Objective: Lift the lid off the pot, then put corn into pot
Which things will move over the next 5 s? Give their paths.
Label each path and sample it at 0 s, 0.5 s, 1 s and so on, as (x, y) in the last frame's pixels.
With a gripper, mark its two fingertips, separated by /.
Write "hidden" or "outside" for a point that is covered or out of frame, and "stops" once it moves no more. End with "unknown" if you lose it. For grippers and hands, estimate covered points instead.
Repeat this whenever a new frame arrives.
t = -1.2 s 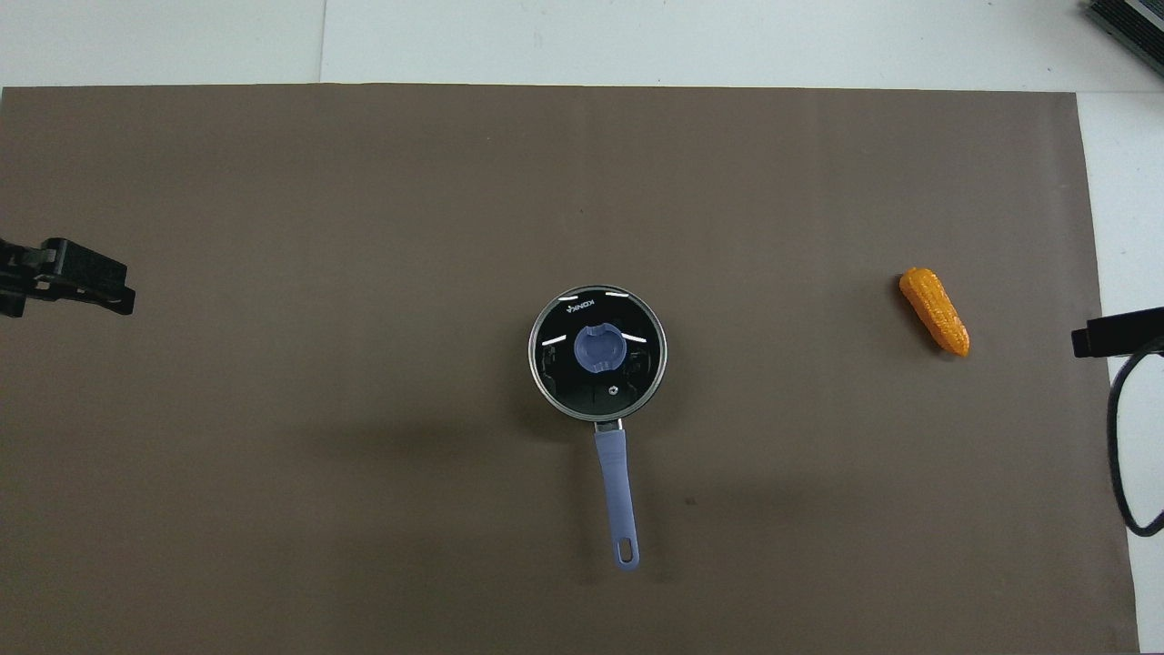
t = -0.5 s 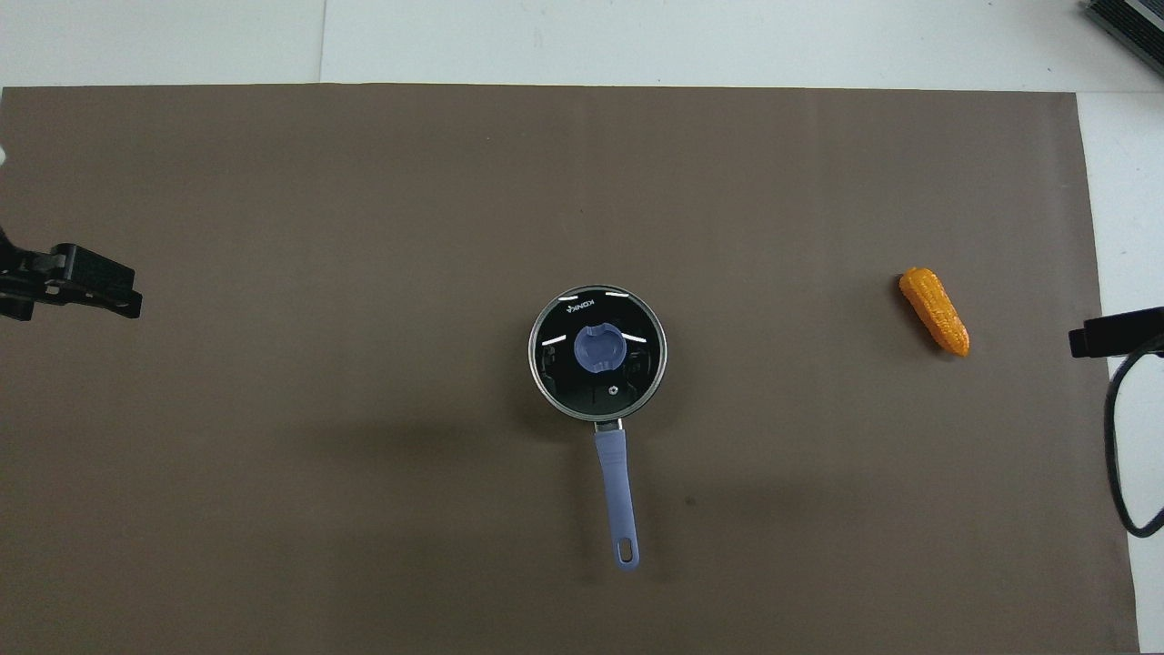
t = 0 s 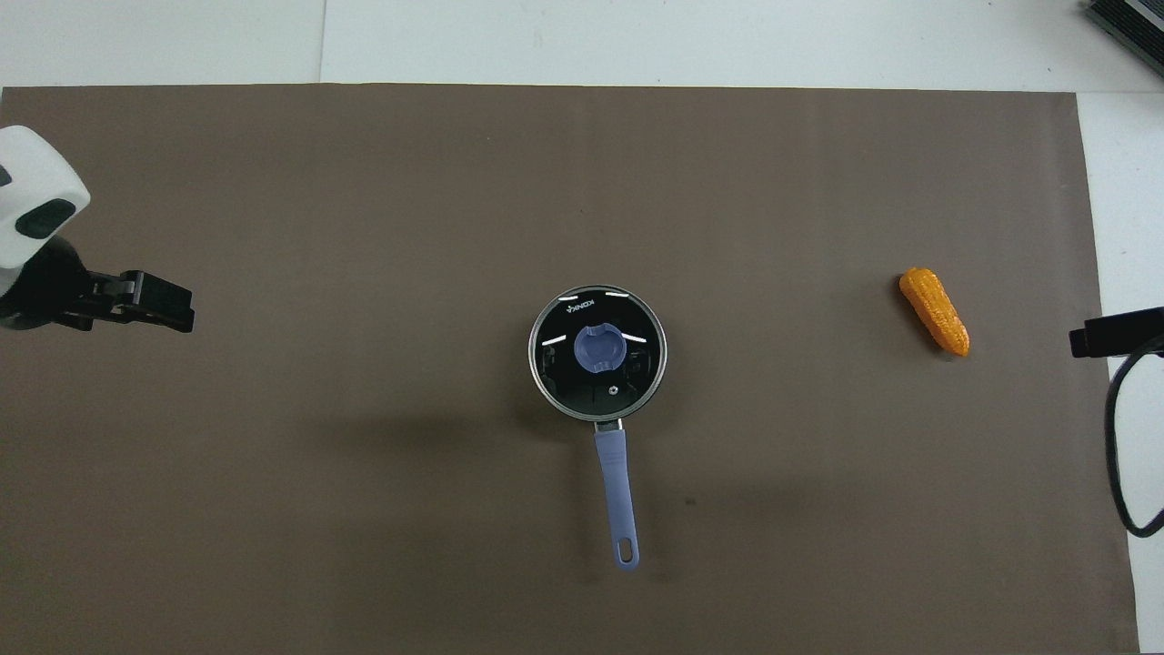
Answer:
glass lid with blue knob: (598, 353) (598, 353) (598, 353) (598, 353) (598, 353) (598, 353) (598, 353) (595, 345) (549, 312) (477, 288) (399, 273)
orange corn cob: (935, 311) (935, 311) (935, 311) (935, 311) (935, 311) (936, 310) (942, 302) (965, 305) (930, 322) (791, 332) (646, 340)
robot's left gripper: (243, 328)/(155, 323) (343, 327)/(264, 316) (466, 330)/(392, 329) (557, 328)/(484, 336) (619, 354)/(546, 366) (636, 349)/(568, 362) (627, 350)/(579, 359) (623, 346)/(574, 356) (585, 313)/(533, 323) (485, 277)/(434, 281) (419, 273)/(369, 272)
robot's right gripper: outside/(1081, 342) (1073, 308)/(978, 320) (959, 280)/(890, 303) (953, 271)/(899, 305) (959, 278)/(909, 311) (938, 289)/(917, 303) (942, 279)/(920, 293) (970, 280)/(943, 293) (957, 294)/(926, 307) (812, 307)/(781, 317) (663, 321)/(632, 328)

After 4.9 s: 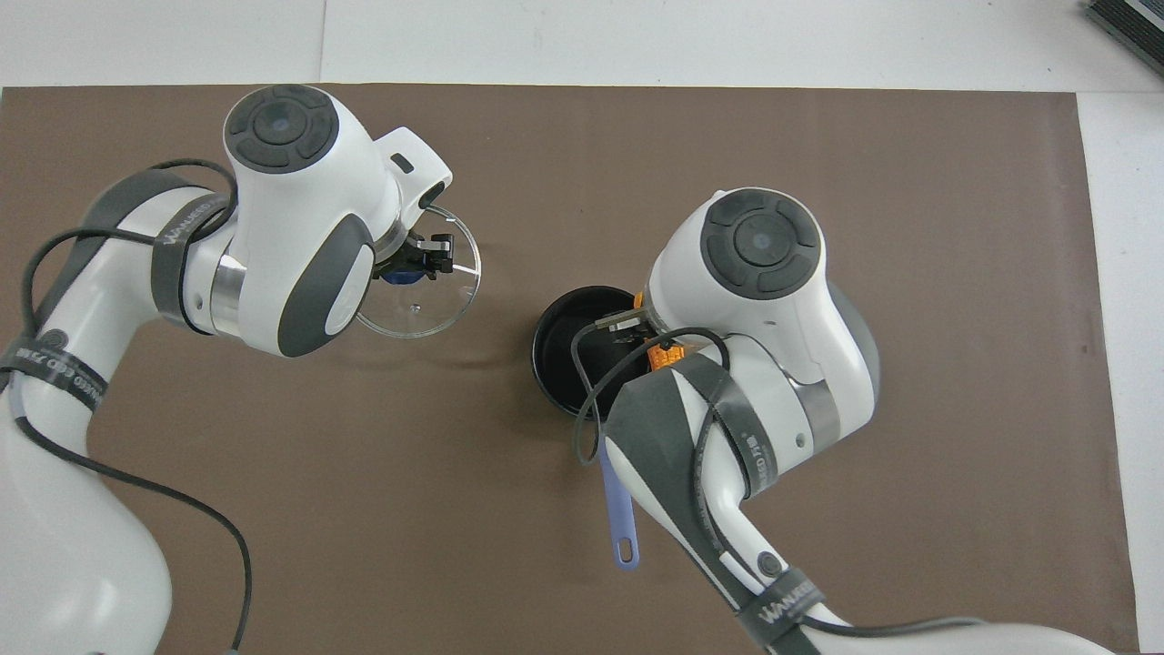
glass lid with blue knob: (415, 271) (338, 280) (264, 291) (259, 297) stops
orange corn cob: (657, 338) (604, 346) (600, 355) stops
robot's left gripper: (431, 271)/(381, 272) (351, 286)/(304, 281) (275, 298)/(230, 293) (272, 307)/(229, 301) (272, 288)/(208, 279) (276, 262)/(207, 259) (248, 258)/(168, 256) (196, 293)/(106, 292) (165, 317)/(68, 315) (150, 310)/(49, 308) (151, 306)/(51, 304)
robot's right gripper: (680, 321)/(649, 329) (622, 325)/(593, 332) (614, 334)/(586, 341) (616, 339)/(589, 346) (621, 337)/(586, 345) (643, 308)/(575, 322) (758, 273)/(675, 279) (902, 292)/(810, 297) (1030, 296)/(936, 300) (1153, 325)/(1045, 324) outside/(1083, 329)

